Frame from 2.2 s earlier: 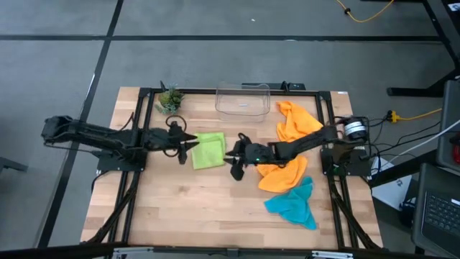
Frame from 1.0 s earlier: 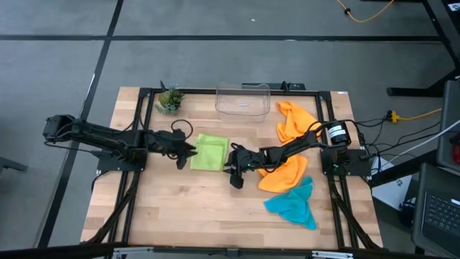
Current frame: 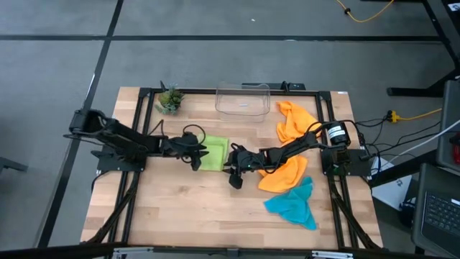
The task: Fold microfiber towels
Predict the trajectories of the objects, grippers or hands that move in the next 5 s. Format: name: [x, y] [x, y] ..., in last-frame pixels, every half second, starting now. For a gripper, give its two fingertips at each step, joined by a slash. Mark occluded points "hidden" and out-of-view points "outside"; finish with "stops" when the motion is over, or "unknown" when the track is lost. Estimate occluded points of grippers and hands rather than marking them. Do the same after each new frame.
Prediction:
robot's left gripper: [207, 149]/[209, 153] [219, 158]/[220, 163] [221, 159]/[223, 164] [220, 170]/[222, 175] [220, 176]/[221, 181] [218, 157]/[219, 162] [201, 149]/[203, 154] stops
robot's right gripper: [223, 171]/[224, 166] [225, 146]/[228, 141] [226, 141]/[229, 137] [229, 146]/[231, 141] [229, 145]/[232, 141] [225, 150]/[227, 145] [221, 158]/[223, 153] [223, 168]/[225, 162] [223, 167]/[225, 162] [221, 168]/[223, 164] [219, 171]/[221, 166]

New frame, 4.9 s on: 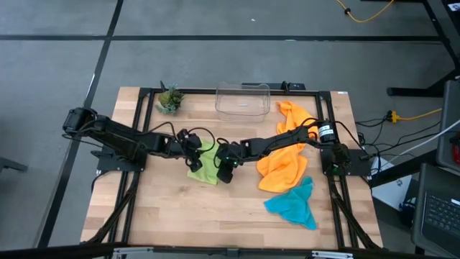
robot's right gripper: [219, 169]/[221, 164] [219, 171]/[221, 167] [221, 169]/[221, 169] [220, 156]/[220, 156] [219, 157]/[221, 152] [219, 157]/[222, 149] [220, 158]/[221, 153] [220, 156]/[220, 156] [220, 158]/[221, 153] stops

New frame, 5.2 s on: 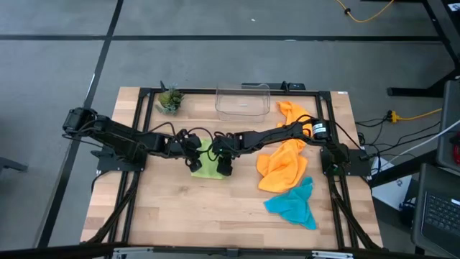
robot's left gripper: [201, 147]/[203, 152] [201, 147]/[203, 152] [199, 148]/[202, 152] [197, 148]/[199, 153] [197, 148]/[200, 153] [195, 145]/[199, 153] [196, 146]/[200, 154] [197, 148]/[199, 157] [200, 152]/[200, 162] [203, 161]/[202, 171] [202, 154]/[201, 164]
robot's right gripper: [219, 161]/[220, 155] [218, 161]/[219, 155] [218, 157]/[219, 152] [219, 155]/[219, 155] [219, 153]/[219, 153] [219, 153]/[219, 153] [219, 162]/[219, 162] [219, 166]/[219, 166] [219, 171]/[219, 171] stops

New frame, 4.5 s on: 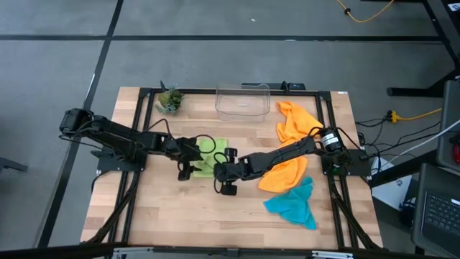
robot's left gripper: [203, 161]/[202, 171] [202, 154]/[201, 164] [202, 155]/[201, 164] [205, 156]/[204, 165] [205, 159]/[205, 160] [201, 160]/[201, 160] [199, 175]/[199, 175] [197, 184]/[197, 184] [197, 174]/[197, 174] [198, 168]/[198, 168] [198, 165]/[198, 165]
robot's right gripper: [219, 172]/[219, 171] [219, 173]/[219, 173] [220, 174]/[220, 174] [220, 174]/[220, 174] [219, 170]/[219, 170] [224, 163]/[224, 163] [223, 181]/[223, 181] [222, 190]/[222, 190] [222, 177]/[222, 177] [222, 171]/[222, 170] [222, 166]/[222, 166]

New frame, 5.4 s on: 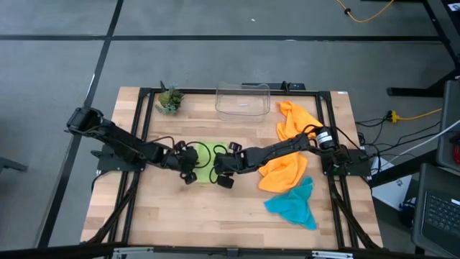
robot's left gripper: [198, 161]/[199, 163] [201, 154]/[203, 159] [191, 137]/[193, 141] [194, 137]/[195, 141] [198, 144]/[200, 148] [198, 142]/[199, 145] [196, 142]/[199, 149] [196, 141]/[200, 148] [197, 142]/[200, 149] [196, 142]/[197, 145] [198, 143]/[198, 143]
robot's right gripper: [221, 167]/[223, 162] [221, 164]/[223, 157] [240, 143]/[243, 136] [224, 148]/[227, 143] [223, 147]/[225, 142] [222, 147]/[225, 141] [223, 148]/[226, 142] [224, 150]/[227, 144] [225, 150]/[227, 145] [227, 149]/[229, 144] [226, 144]/[226, 144]

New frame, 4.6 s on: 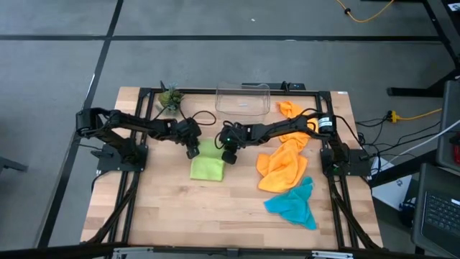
robot's right gripper: [228, 148]/[229, 144] [226, 144]/[226, 144] [224, 143]/[224, 143] [223, 151]/[223, 151] [220, 144]/[220, 141] [216, 147]/[217, 137] [216, 148]/[217, 139] [217, 149]/[218, 142] [218, 146]/[218, 145] [216, 144]/[216, 144] [214, 146]/[214, 141]

